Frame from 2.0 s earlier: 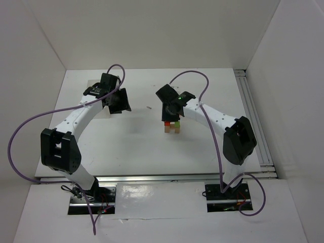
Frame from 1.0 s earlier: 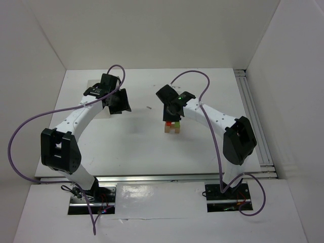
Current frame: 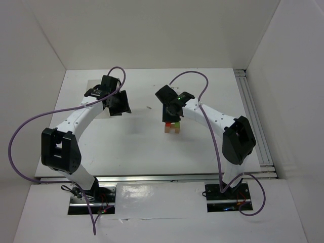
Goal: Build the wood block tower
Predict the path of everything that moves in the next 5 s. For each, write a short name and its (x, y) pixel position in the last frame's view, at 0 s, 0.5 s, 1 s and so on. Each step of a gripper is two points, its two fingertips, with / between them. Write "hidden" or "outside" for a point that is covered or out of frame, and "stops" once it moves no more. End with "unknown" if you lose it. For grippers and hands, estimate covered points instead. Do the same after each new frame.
red block: hidden hidden hidden (191, 102) (191, 102) (191, 102) (193, 99) (182, 105) (178, 118) (177, 121) (177, 122)
robot's right gripper: (166, 121)/(171, 121) (166, 121)/(170, 121) (162, 122)/(175, 122) (174, 96)/(187, 97) (187, 103)/(197, 104) (189, 101)/(195, 102) (191, 99)/(195, 100) (181, 102)/(185, 103) (175, 118)/(180, 118) (174, 120)/(179, 120) (175, 121)/(179, 121)

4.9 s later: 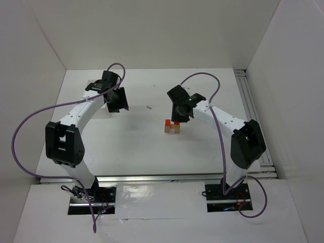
robot's right gripper: (175, 121)/(179, 121) (176, 122)/(180, 122) (176, 122)/(180, 122) (175, 123)/(180, 123) (174, 123)/(181, 123) (175, 123)/(180, 123) (174, 123)/(181, 123) (173, 115)/(181, 115) (179, 98)/(188, 100) (173, 109)/(182, 110) (173, 114)/(179, 115)

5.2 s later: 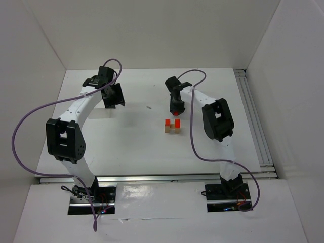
red block: (176, 113) (169, 98) (137, 115) (136, 121) (136, 122) (136, 121) (136, 121) (136, 121) (136, 121) (136, 121) (140, 116)
robot's left gripper: (115, 107)/(124, 105) (113, 107)/(121, 104) (90, 101)/(99, 97) (87, 107)/(97, 103) (87, 107)/(96, 103) (112, 109)/(124, 106) (131, 116)/(142, 114) (130, 123)/(139, 122) (131, 122)/(139, 121) (133, 121)/(137, 120) (134, 114)/(138, 113)
robot's right gripper: (174, 114)/(178, 114) (168, 100)/(172, 100) (135, 114)/(139, 113) (134, 123)/(138, 122) (131, 124)/(142, 120) (174, 64)/(188, 66) (190, 84)/(204, 86) (190, 87)/(204, 89) (188, 89)/(202, 90) (184, 91)/(198, 92) (185, 92)/(199, 93)

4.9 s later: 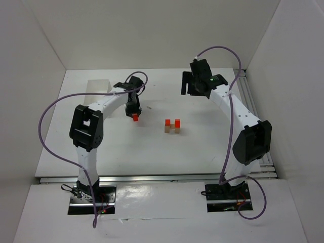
red block: (135, 117) (158, 110) (165, 117) (167, 120) (168, 121) stops
robot's left gripper: (133, 117)/(137, 116) (155, 106)/(160, 106) (162, 115)/(167, 115) (164, 118)/(169, 118) (165, 119)/(170, 119) (164, 121)/(169, 121) stops
robot's right gripper: (184, 92)/(198, 93) (200, 90)/(214, 93) (203, 92)/(217, 95) (203, 95)/(217, 99) stops

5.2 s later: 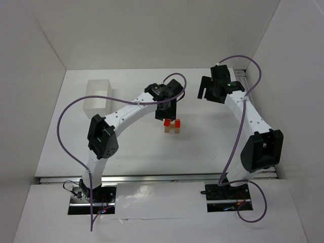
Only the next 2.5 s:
robot's left gripper: (163, 120)/(171, 120) (163, 123)/(172, 123) (164, 124)/(173, 124) (164, 124)/(173, 125) (160, 118)/(174, 118) (140, 101)/(156, 101)
robot's right gripper: (201, 97)/(215, 100) (200, 97)/(215, 100) (200, 97)/(214, 100) (200, 97)/(214, 100) (201, 97)/(217, 100) (208, 103)/(225, 108)

